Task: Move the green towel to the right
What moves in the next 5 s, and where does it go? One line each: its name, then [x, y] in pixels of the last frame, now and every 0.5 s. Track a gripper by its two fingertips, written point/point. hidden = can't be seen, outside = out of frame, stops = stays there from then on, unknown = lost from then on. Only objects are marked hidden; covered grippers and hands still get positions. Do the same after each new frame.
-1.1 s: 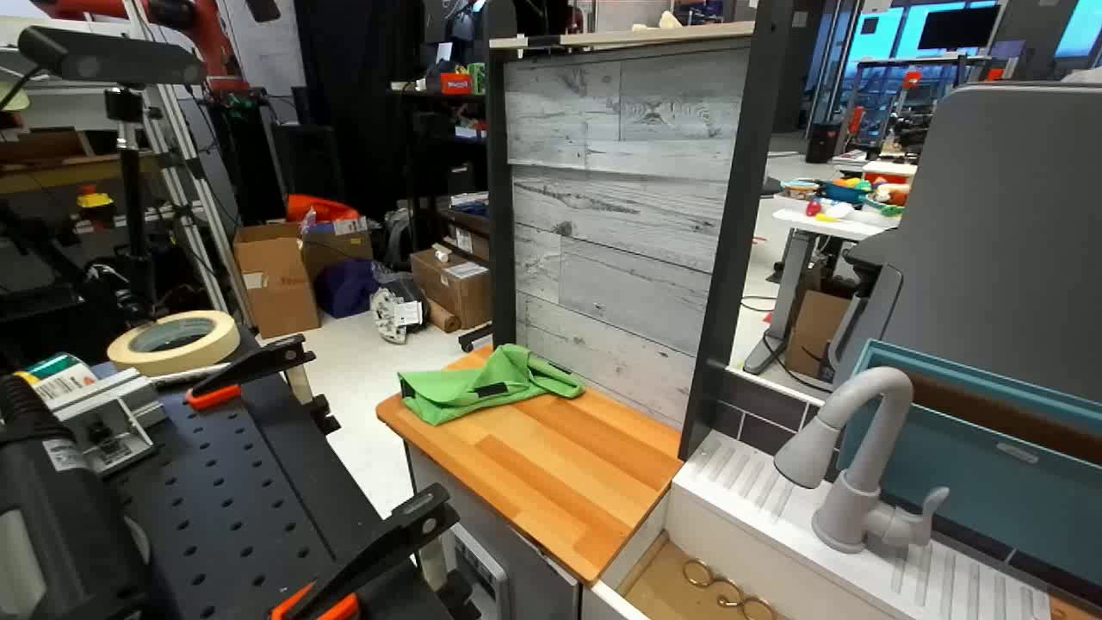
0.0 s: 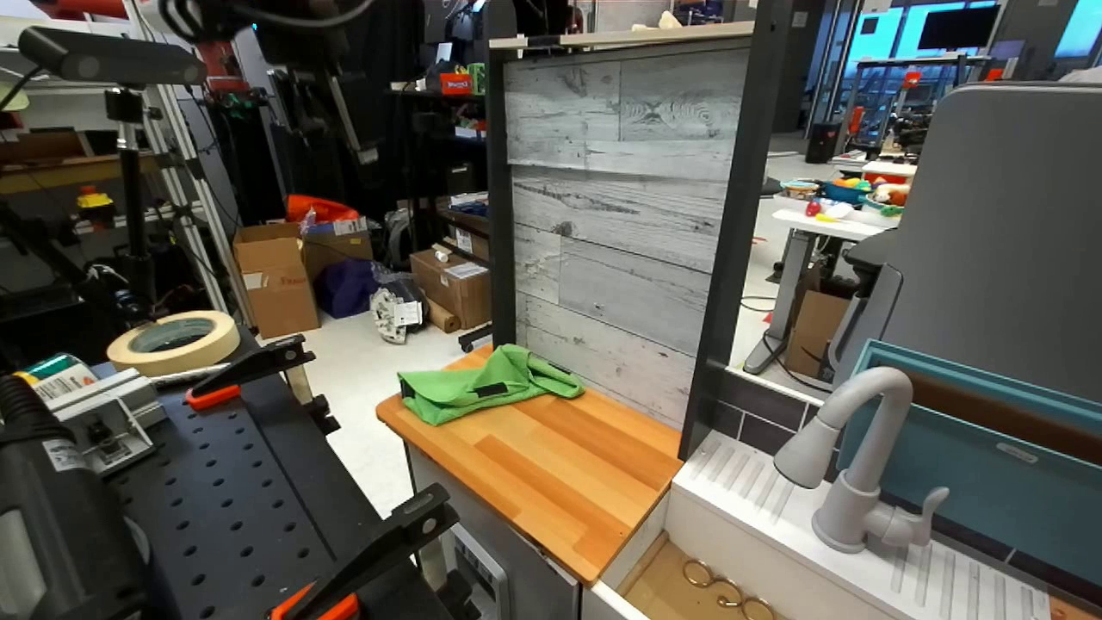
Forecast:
gripper: [373, 183]/[333, 171] [392, 282]/[353, 265] [406, 291]/[366, 276] [399, 340]/[359, 327] [416, 367]/[377, 355] [430, 383]/[394, 370] [434, 390]/[399, 375] [435, 386]/[400, 371] [430, 385]/[412, 378] [426, 375]/[423, 374] [439, 347]/[436, 347]

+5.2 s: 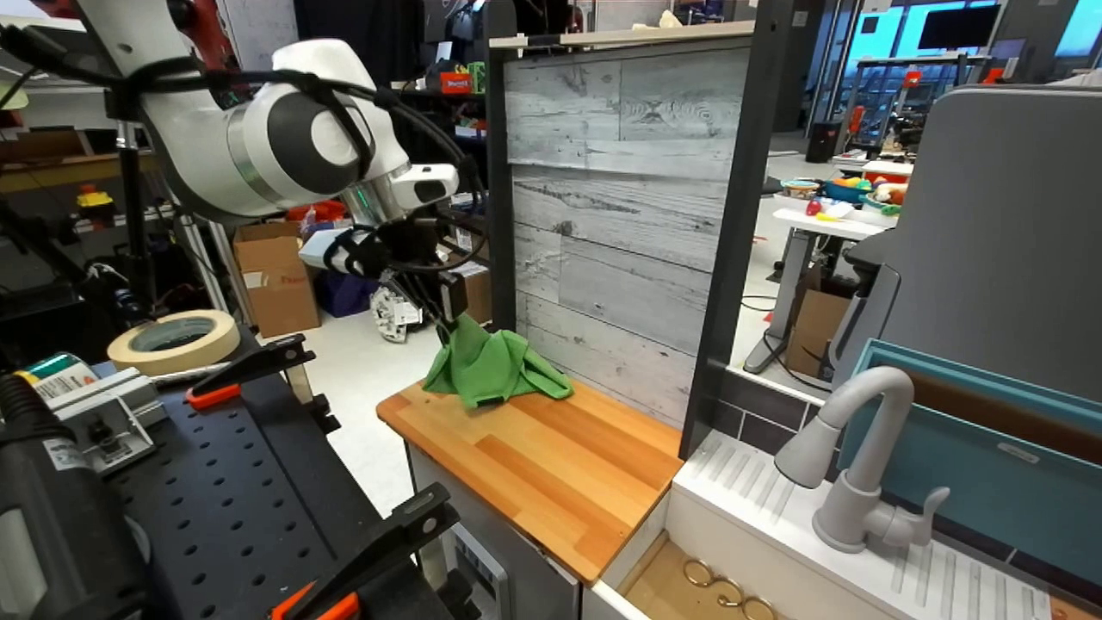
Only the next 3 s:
green towel: [492, 365] [508, 372] [509, 399] [525, 420] [530, 422] stops
gripper: [454, 331]/[451, 330] [483, 334]/[480, 332] [478, 372]/[475, 370] [517, 399]/[514, 397] [548, 440]/[545, 437] [558, 454]/[549, 445] [563, 443]/[536, 415]

